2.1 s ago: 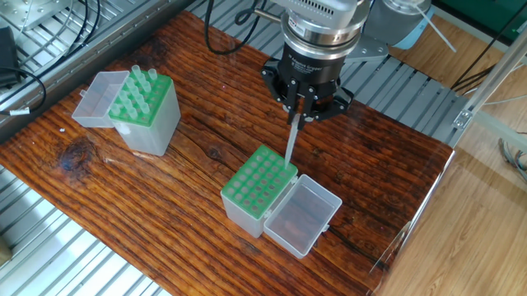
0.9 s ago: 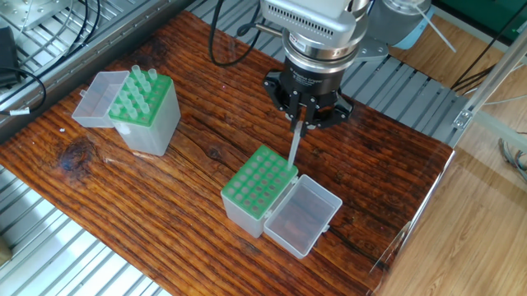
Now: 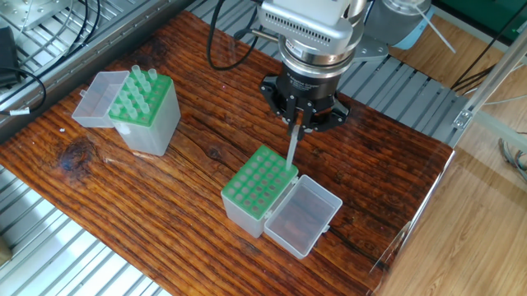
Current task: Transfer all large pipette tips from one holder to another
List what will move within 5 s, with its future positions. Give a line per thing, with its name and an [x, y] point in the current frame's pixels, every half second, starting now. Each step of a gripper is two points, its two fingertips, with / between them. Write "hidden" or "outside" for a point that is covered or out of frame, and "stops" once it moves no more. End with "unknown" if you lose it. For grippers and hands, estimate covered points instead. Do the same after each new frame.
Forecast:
clear pipette tip: [291, 153] [291, 155] [286, 176] [284, 183] stops
gripper: [303, 132]/[295, 129] [306, 133]/[292, 128] [312, 134]/[292, 127] [310, 133]/[292, 126] [272, 120]/[254, 114] [221, 115]/[202, 114] [201, 110]/[178, 115] [210, 110]/[188, 117] [191, 104]/[170, 115] [155, 98]/[136, 111] [158, 91]/[139, 107]

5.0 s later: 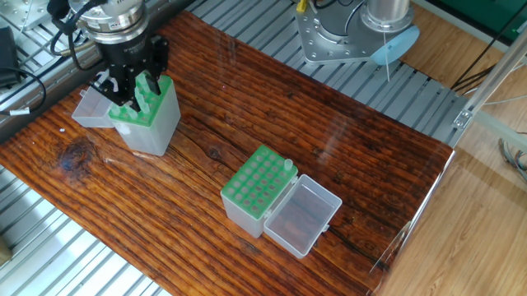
gripper: [157, 92]/[138, 108] [155, 88]/[135, 105] [147, 90]/[132, 106] [152, 95]/[139, 111] [152, 95]/[142, 112] [152, 96]/[143, 113] [154, 100]/[145, 117] [156, 100]/[146, 116] [155, 99]/[145, 115] [154, 100]/[144, 115] [152, 104]/[145, 115]

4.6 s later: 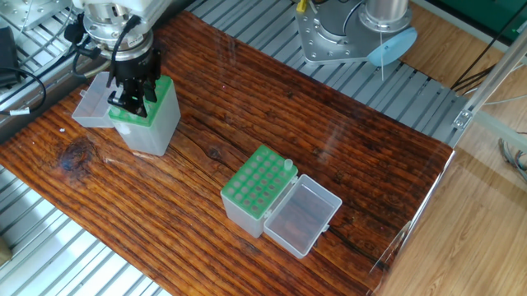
clear pipette tip: [152, 126] [153, 126] [154, 125] [154, 122] [152, 118] [149, 113] [144, 107] [140, 97] [140, 92] [140, 87] [138, 83]
gripper: [154, 101]/[144, 115] [150, 107]/[147, 113] [149, 107]/[149, 107] [149, 103]/[149, 104] [147, 96]/[146, 96] [143, 89]/[143, 89] [135, 80]/[135, 80] [132, 72]/[132, 72] [132, 65]/[131, 65] [131, 61]/[130, 61] [133, 58]/[132, 58]

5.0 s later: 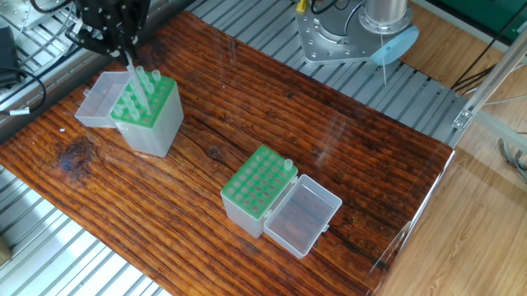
clear pipette tip: [138, 83] [150, 94] [175, 126] [186, 129] [198, 132] [209, 135] [237, 144] [273, 155] [276, 158] [279, 159] [281, 158]
gripper: [131, 58]/[131, 58] [144, 65]/[144, 65] [165, 89]/[164, 89] [180, 102]/[180, 101] [173, 96]/[172, 95] [194, 99]/[193, 99] [250, 115]/[250, 115] [276, 127]/[275, 127] [280, 132]/[279, 131] [283, 131]/[283, 131] [285, 131]/[285, 131]

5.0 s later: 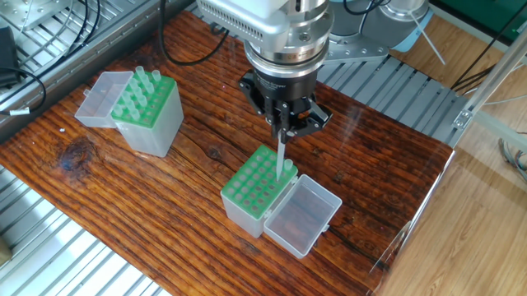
clear pipette tip: [281, 158] [280, 159] [281, 159] [281, 159] [280, 162] [277, 166] [279, 167] [277, 181] [275, 196] stops
gripper: [285, 131]/[285, 131] [284, 131]/[283, 131] [284, 133]/[284, 132] [286, 131]/[285, 131] [282, 134]/[282, 133] [281, 139]/[280, 138] [289, 143]/[277, 136] [294, 144]/[276, 135] [287, 142]/[274, 135] [236, 129]/[222, 125] [184, 127]/[169, 124]

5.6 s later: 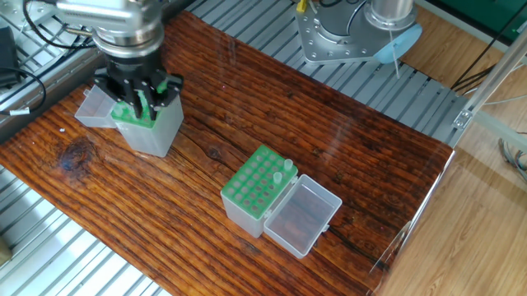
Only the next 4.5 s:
gripper: [159, 115]/[139, 113] [154, 111]/[140, 109] [143, 109]/[127, 106] [141, 114]/[124, 111] [143, 115]/[127, 113] [145, 115]/[129, 113] [145, 116]/[129, 114] [145, 116]/[131, 115] [142, 116]/[134, 115] [137, 111]/[135, 111]

